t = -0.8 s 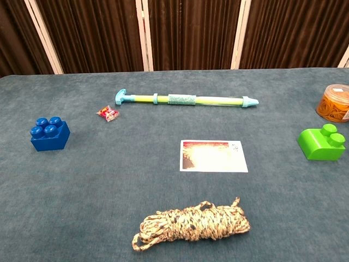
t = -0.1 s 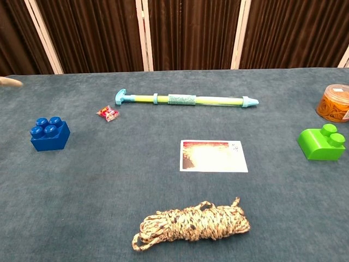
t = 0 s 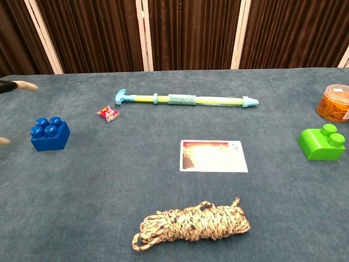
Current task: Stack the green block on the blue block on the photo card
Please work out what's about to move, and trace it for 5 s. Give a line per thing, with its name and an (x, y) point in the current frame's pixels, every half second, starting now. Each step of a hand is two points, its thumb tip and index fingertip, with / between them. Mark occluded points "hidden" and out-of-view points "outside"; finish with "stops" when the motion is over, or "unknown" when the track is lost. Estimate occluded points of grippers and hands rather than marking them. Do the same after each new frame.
blue toy block: (50, 134) (50, 134) (101, 122) (154, 122) (197, 141) (197, 144) stops
green curved toy block: (322, 143) (322, 143) (322, 143) (322, 143) (322, 143) (322, 143) (322, 143) (322, 143) (322, 143) (322, 143) (312, 135)
left robot hand: (10, 142)/(38, 88) (40, 148)/(60, 114) (92, 136)/(108, 101) (146, 137)/(160, 102) (182, 145)/(198, 109) (144, 106)/(169, 54) outside outside outside outside outside
right robot hand: outside outside outside outside outside outside outside (337, 149)/(313, 102) (321, 156)/(293, 112) (327, 157)/(304, 123) (318, 149)/(302, 120)

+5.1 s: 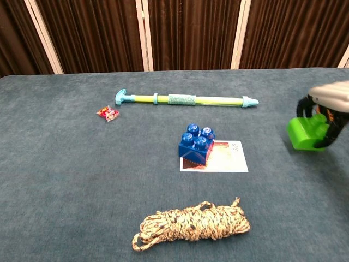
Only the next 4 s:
green curved toy block: (309, 133) (249, 109) (211, 119) (193, 124) (195, 127) (196, 131) stops
right robot hand: (315, 146)/(300, 118) (260, 123)/(240, 97) (226, 129)/(195, 111) (209, 132)/(178, 118) (211, 135)/(180, 123) (212, 139)/(180, 127) (216, 142)/(164, 122) (230, 117)/(168, 86) (326, 66)/(282, 32)

